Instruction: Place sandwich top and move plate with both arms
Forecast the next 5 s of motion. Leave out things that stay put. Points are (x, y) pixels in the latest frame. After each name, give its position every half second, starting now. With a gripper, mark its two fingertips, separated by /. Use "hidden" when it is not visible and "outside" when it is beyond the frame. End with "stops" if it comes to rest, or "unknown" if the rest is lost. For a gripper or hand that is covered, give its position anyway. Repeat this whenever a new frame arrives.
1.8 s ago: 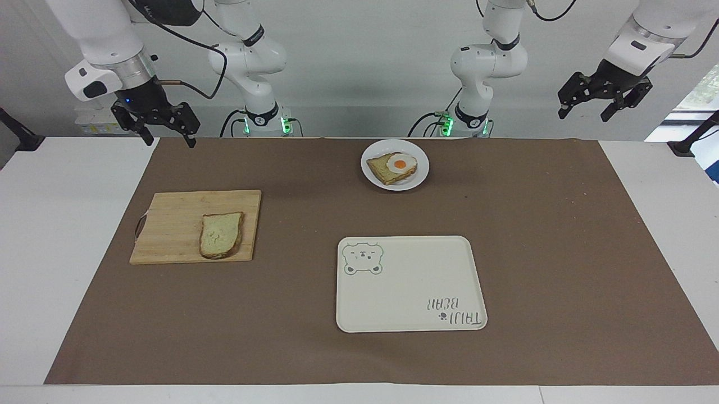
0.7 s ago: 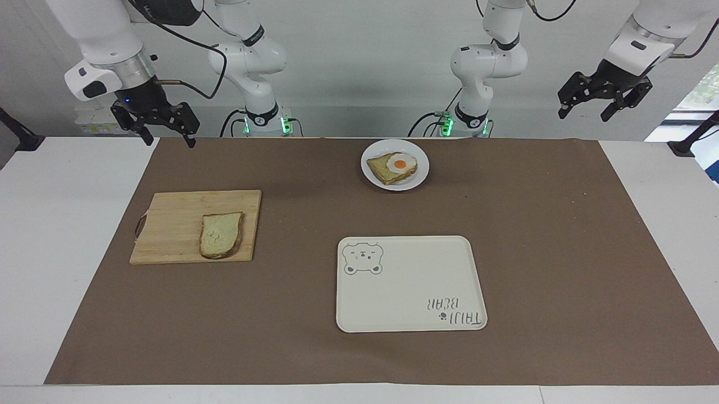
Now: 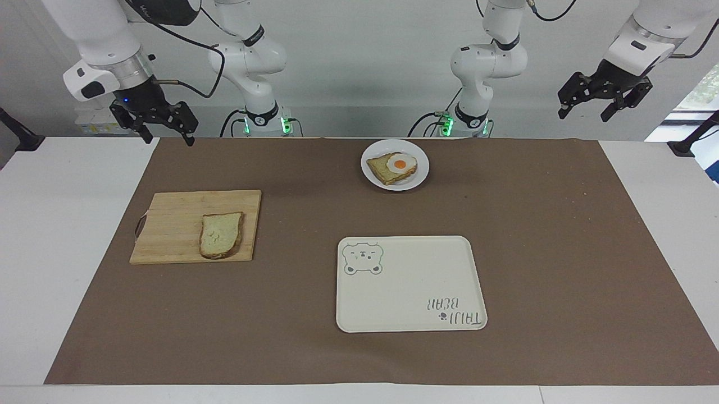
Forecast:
plain bread slice: (221, 235) (221, 235) (221, 235) (221, 235) (221, 235) (221, 235) (221, 235) (221, 235) (221, 236) (221, 231) (230, 211)
left gripper: (148, 143)/(191, 146) (146, 148)/(189, 150) (146, 160)/(190, 162) (159, 201)/(203, 200) (172, 235)/(212, 232) (181, 242)/(217, 239) (185, 244)/(218, 241) (198, 246)/(215, 242) (208, 246)/(212, 242) (206, 239)/(210, 236) (216, 220)/(219, 216)

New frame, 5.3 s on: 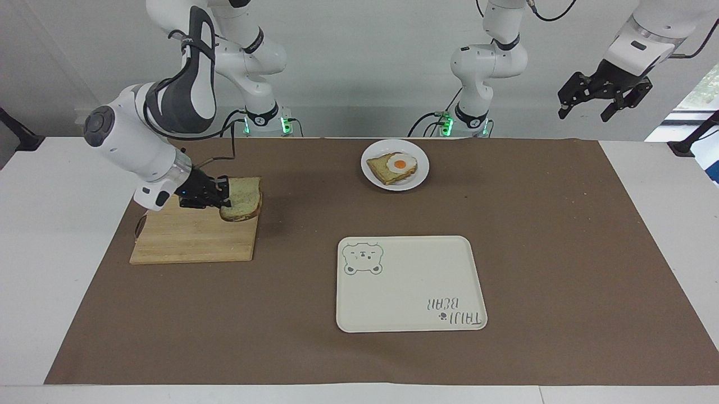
plain bread slice: (240, 199) (300, 186) (360, 175) (393, 167) stops
left gripper: (227, 208)/(230, 203) (290, 195)/(294, 187) (351, 182)/(358, 173) (384, 172)/(392, 163) (390, 172)/(399, 163) (388, 173)/(398, 163) (383, 174)/(401, 165) (370, 175)/(401, 167) (346, 172)/(380, 165) (309, 169)/(344, 166) (277, 172)/(311, 173)
right gripper: (561, 118)/(604, 121) (561, 118)/(604, 121) (561, 118)/(604, 121) (561, 118)/(604, 121) (561, 118)/(604, 121) (561, 118)/(604, 121) (561, 118)/(604, 121) (555, 118)/(598, 122) (524, 128)/(561, 134) (476, 149)/(505, 160) (450, 157)/(471, 170)

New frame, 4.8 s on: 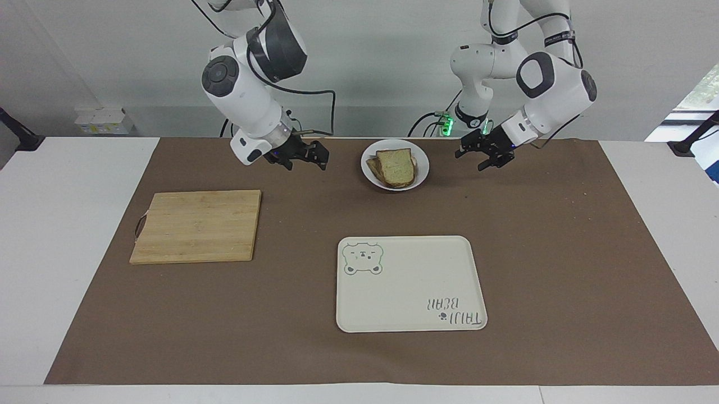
plain bread slice: (395, 167) (395, 167) (395, 167) (395, 167) (395, 167) (395, 167) (399, 175) (413, 202) (421, 249) (421, 275) (420, 284)
white round plate: (394, 165) (394, 165) (394, 165) (394, 165) (394, 165) (394, 165) (398, 173) (412, 200) (418, 245) (418, 269) (417, 277)
toast with fried egg: (392, 168) (392, 168) (392, 168) (392, 168) (392, 168) (391, 168) (395, 178) (408, 206) (414, 253) (413, 276) (412, 284)
left gripper: (290, 169)/(325, 169) (263, 174)/(296, 177) (231, 179)/(267, 183) (205, 177)/(247, 177) (180, 167)/(224, 166) (163, 160)/(209, 160) (151, 152)/(196, 153) (150, 130)/(195, 131) (151, 127)/(196, 129) (146, 129)/(190, 131) (144, 132)/(188, 135)
right gripper: (456, 156)/(480, 169) (444, 158)/(460, 170) (436, 158)/(446, 168) (432, 159)/(439, 166) (423, 159)/(430, 165) (417, 160)/(422, 165) (421, 168)/(424, 171) (436, 192)/(439, 195) (443, 233)/(446, 237) (441, 253)/(446, 257) (452, 256)/(467, 262)

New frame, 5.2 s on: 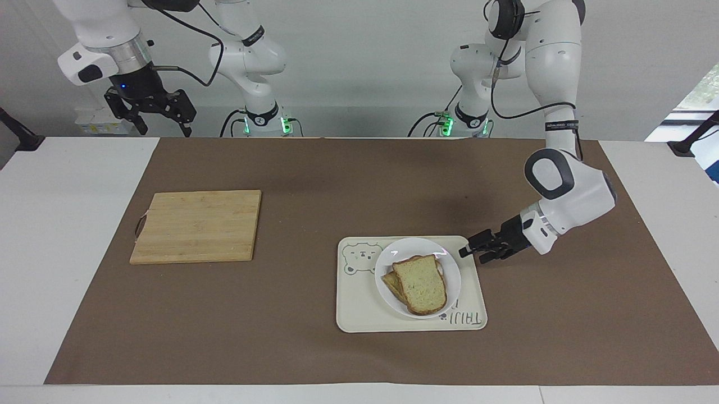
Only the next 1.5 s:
right gripper: (460, 254)/(480, 261) (519, 227)/(554, 236) (579, 159)/(625, 167) (591, 123)/(637, 132)

